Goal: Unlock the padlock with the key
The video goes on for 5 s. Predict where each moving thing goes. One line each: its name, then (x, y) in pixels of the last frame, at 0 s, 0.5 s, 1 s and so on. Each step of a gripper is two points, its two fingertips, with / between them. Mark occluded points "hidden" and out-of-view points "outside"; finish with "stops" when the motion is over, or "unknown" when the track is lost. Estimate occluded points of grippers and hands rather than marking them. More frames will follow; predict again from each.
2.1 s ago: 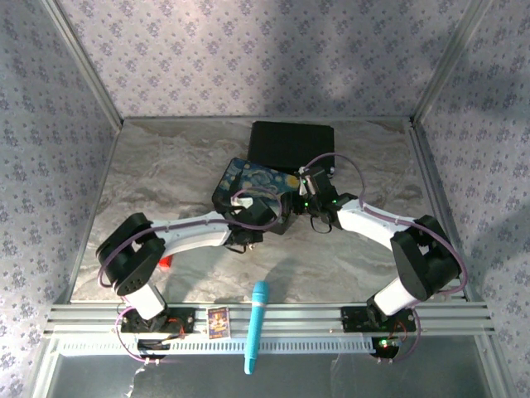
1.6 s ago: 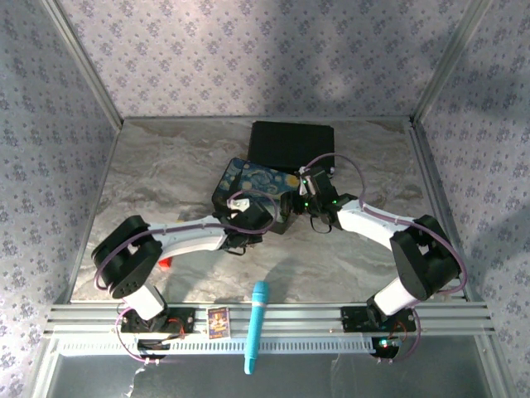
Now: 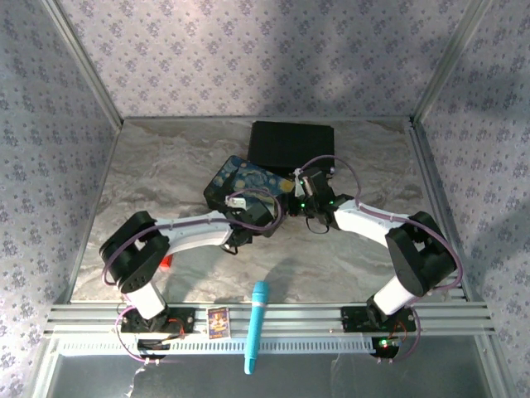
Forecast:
robot's left gripper: (228, 233)/(233, 233) (232, 237)/(241, 237) (235, 237)/(238, 237) (242, 240)/(245, 240) (236, 240)/(245, 239) (222, 249)/(236, 248) (214, 231)/(241, 229) (220, 235)/(238, 235) (232, 231)/(246, 234) (239, 231)/(244, 232) (235, 239)/(244, 241)
robot's right gripper: (278, 205)/(290, 205) (279, 204)/(290, 204) (281, 203)/(292, 204) (281, 204)/(293, 204) (282, 203)/(293, 204) (285, 200)/(298, 199) (275, 194)/(302, 188) (274, 216)/(296, 210) (287, 209)/(305, 207) (290, 209)/(308, 207) (291, 211)/(310, 209)

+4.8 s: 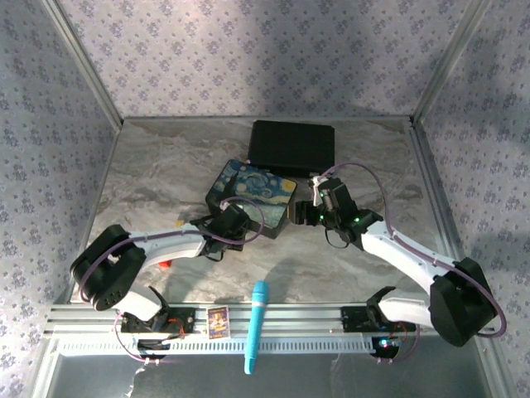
Starry Night painted box: (251, 197) (251, 200) (251, 199) (252, 199) (252, 198) (252, 197) (246, 199) (234, 200) (228, 199) (227, 197) (226, 194)
robot's left gripper: (231, 236)/(239, 237) (241, 245)/(252, 246) (246, 248)/(254, 249) (239, 239)/(249, 240) (247, 232)/(257, 234) (257, 233)/(260, 234) (239, 240)/(242, 240) (225, 240)/(227, 239) (216, 239)/(219, 238) (212, 236)/(215, 235) (210, 236)/(214, 235)
robot's right gripper: (292, 209)/(310, 208) (291, 210)/(309, 209) (293, 213)/(311, 212) (295, 214)/(313, 214) (296, 215)/(314, 215) (296, 216)/(314, 215) (288, 199)/(308, 199) (267, 203)/(288, 203) (261, 204)/(282, 204) (259, 203)/(278, 203) (259, 202)/(277, 202)

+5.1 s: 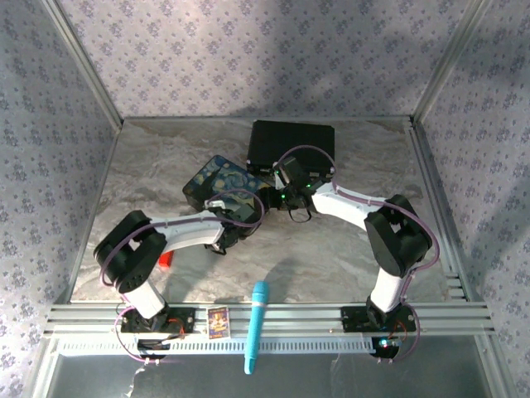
Starry Night painted box: (226, 194) (225, 193) (225, 192) (227, 192) (227, 192) (227, 192) (227, 192) (228, 191) (233, 192) (242, 195) (247, 194)
brass padlock: hidden hidden hidden (204, 233) (204, 233) hidden hidden hidden (228, 240) (238, 243) (248, 244)
small silver key: hidden hidden hidden (197, 237) (197, 237) hidden hidden hidden (223, 245) (234, 249) (244, 250)
robot's left gripper: (209, 235)/(213, 235) (206, 237)/(211, 236) (194, 242)/(207, 243) (194, 232)/(225, 227) (175, 224)/(201, 208) (168, 222)/(189, 201) (169, 226)/(189, 206) (169, 228)/(189, 208) (169, 227)/(190, 207) (207, 206)/(234, 212) (223, 211)/(235, 227)
robot's right gripper: (259, 202)/(278, 202) (258, 198)/(277, 198) (258, 196)/(276, 197) (263, 184)/(286, 183) (227, 221)/(251, 210) (205, 239)/(226, 231) (199, 234)/(217, 228) (202, 230)/(213, 227) (217, 234)/(219, 234) (239, 242)/(241, 241) (248, 243)/(249, 243)

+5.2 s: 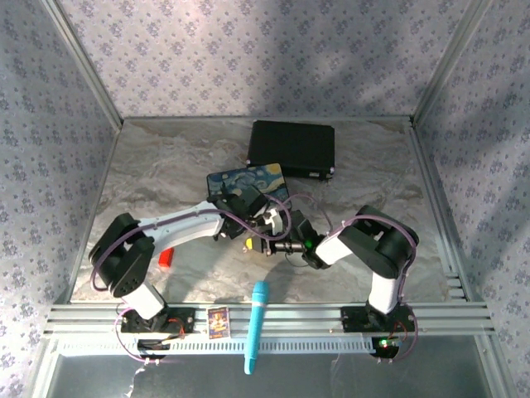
Starry Night painted box: (248, 193) (250, 190) (250, 188) (251, 185) (251, 183) (250, 180) (250, 180) (250, 180) (248, 181) (244, 182) (240, 182)
brass padlock: (250, 243) (256, 239) (254, 237) (255, 232) (260, 228) (266, 225) (275, 219) (293, 221) (313, 231) (322, 237) (326, 239)
small silver key: (246, 250) (253, 246) (249, 242) (249, 238) hidden hidden (272, 221) (286, 225) (309, 235) (321, 243) (325, 246)
robot's left gripper: (225, 209)/(234, 224) (229, 209)/(235, 220) (230, 211)/(235, 220) (232, 208)/(237, 216) (234, 208)/(238, 215) (237, 206)/(241, 212) (237, 206)/(240, 212) (237, 206)/(240, 211) (222, 205)/(242, 225) (197, 203)/(222, 215) (185, 204)/(214, 213)
robot's right gripper: (250, 241)/(251, 240) (258, 235)/(259, 235) (253, 233)/(254, 233) (255, 228)/(256, 228) (253, 224)/(254, 225) (259, 215)/(260, 215) (275, 213)/(275, 213) (291, 219)/(292, 220) (311, 228)/(315, 229) (321, 236)/(333, 238) (322, 207)/(344, 209)

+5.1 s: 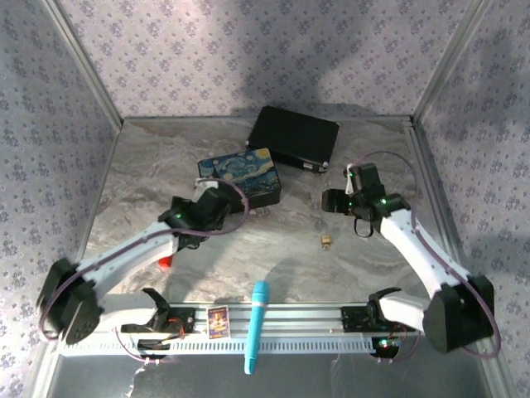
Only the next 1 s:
robot's left gripper: (182, 203)/(213, 209) (139, 204)/(170, 195) (140, 200)/(168, 194)
robot's right gripper: (327, 200)/(350, 202) (367, 206)/(396, 214) (360, 195)/(388, 200)

